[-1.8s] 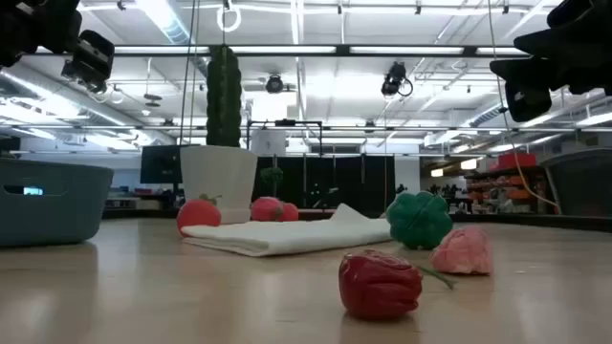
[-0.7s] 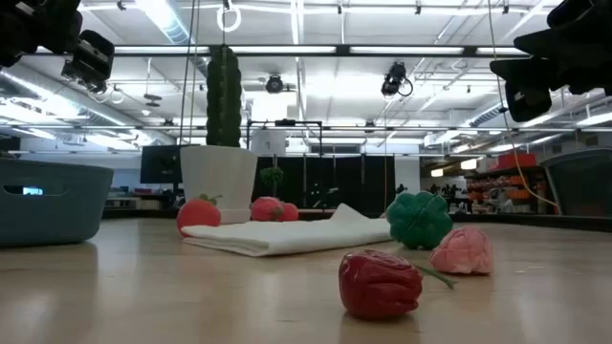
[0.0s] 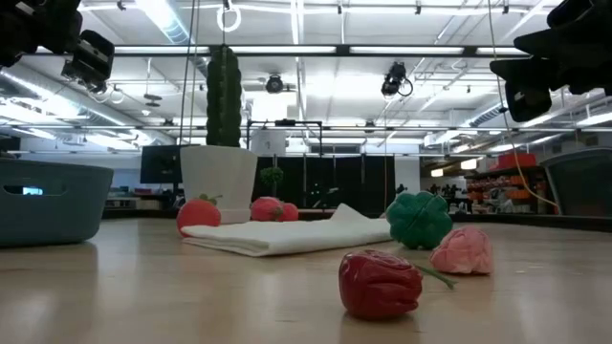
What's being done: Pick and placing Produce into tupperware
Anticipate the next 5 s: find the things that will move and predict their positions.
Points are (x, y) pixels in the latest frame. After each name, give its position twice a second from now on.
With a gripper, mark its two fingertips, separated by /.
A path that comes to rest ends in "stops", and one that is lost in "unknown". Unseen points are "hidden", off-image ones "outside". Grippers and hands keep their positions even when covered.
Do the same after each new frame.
robot's right gripper: (515, 47)/(491, 69) (515, 47)/(491, 69) (516, 47)/(491, 69) (516, 47)/(491, 69) (501, 54)/(483, 76) (558, 6)/(523, 46) outside outside outside outside outside

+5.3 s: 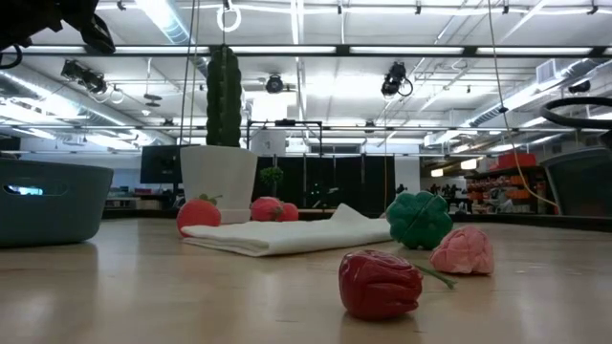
small red toy fruit: hidden hidden (489, 142) (262, 65) (131, 89) (38, 97) hidden hidden hidden hidden hidden
robot's right gripper: outside outside (451, 151)/(452, 152) (260, 81)/(264, 87) (96, 72)/(104, 79) (38, 121)/(54, 126) (96, 89)/(115, 97) (335, 176)/(337, 176) (459, 166)/(462, 163) outside outside

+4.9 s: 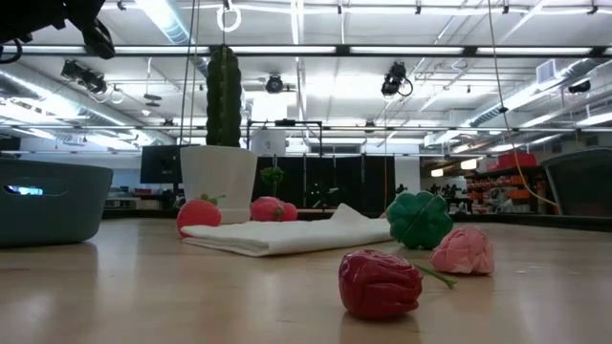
green bell pepper: (419, 221) (419, 221) (419, 221) (419, 221) (419, 221) (419, 221) (419, 221) (419, 221) (438, 221) (469, 220) (501, 220)
robot's right gripper: outside outside outside outside outside outside outside outside outside (324, 122)/(328, 138) (230, 48)/(236, 59)

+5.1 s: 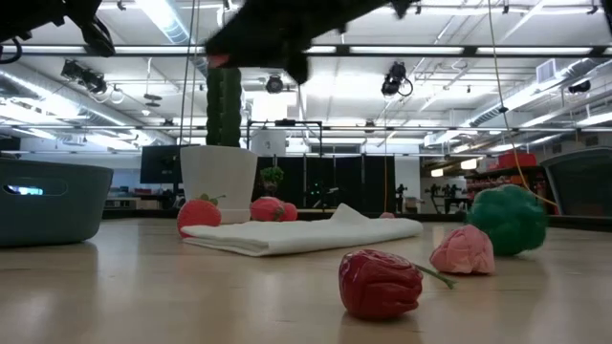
pink wrinkled toy produce: (463, 251) (463, 251) (463, 251) (463, 251) (463, 251) (463, 251) (468, 253) (474, 255) (480, 257) (482, 260) (481, 262)
small pinkish-red toy fruit: (220, 56) (78, 104) hidden hidden hidden hidden hidden hidden hidden hidden hidden
robot's right gripper: (206, 52)/(212, 63) (63, 101)/(76, 111) (45, 112)/(71, 128) (284, 105)/(277, 124) (390, 130)/(365, 135) (464, 142)/(429, 149) (515, 240)/(454, 219) (552, 291)/(481, 258) (556, 299)/(478, 263) (567, 309)/(470, 268) (531, 301)/(457, 267)

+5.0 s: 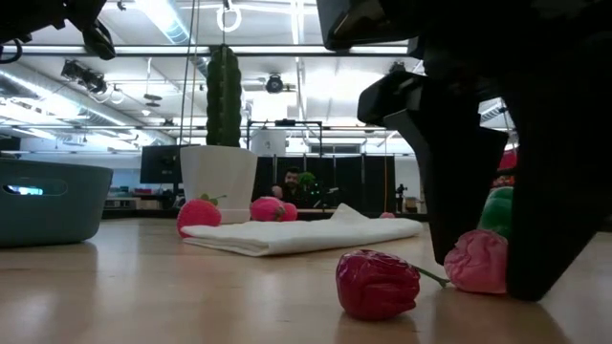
pink wrinkled toy produce: (481, 262) (406, 232) (276, 81) hidden hidden hidden hidden hidden hidden hidden hidden
robot's right gripper: (531, 301)/(457, 267) (419, 256)/(401, 241) (273, 89)/(276, 86) (80, 39)/(94, 49) (71, 70)/(88, 82) (43, 90)/(64, 102) (227, 22)/(233, 40) outside (437, 100)/(439, 102) (426, 94)/(430, 96) (402, 72)/(405, 74)

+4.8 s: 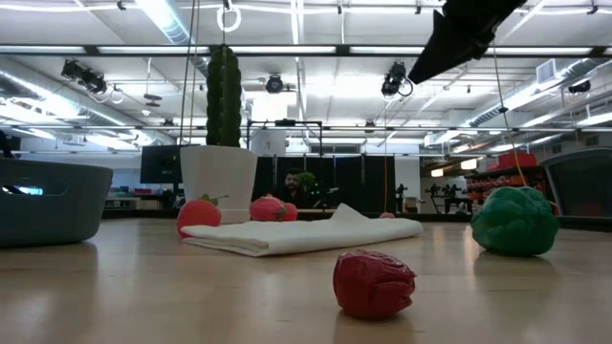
robot's left gripper: outside outside outside outside outside outside outside outside (31, 152)/outside (203, 158)/(213, 158) (219, 162)/(237, 164)
robot's right gripper: (411, 81)/(414, 83) (397, 67)/(399, 68) stops

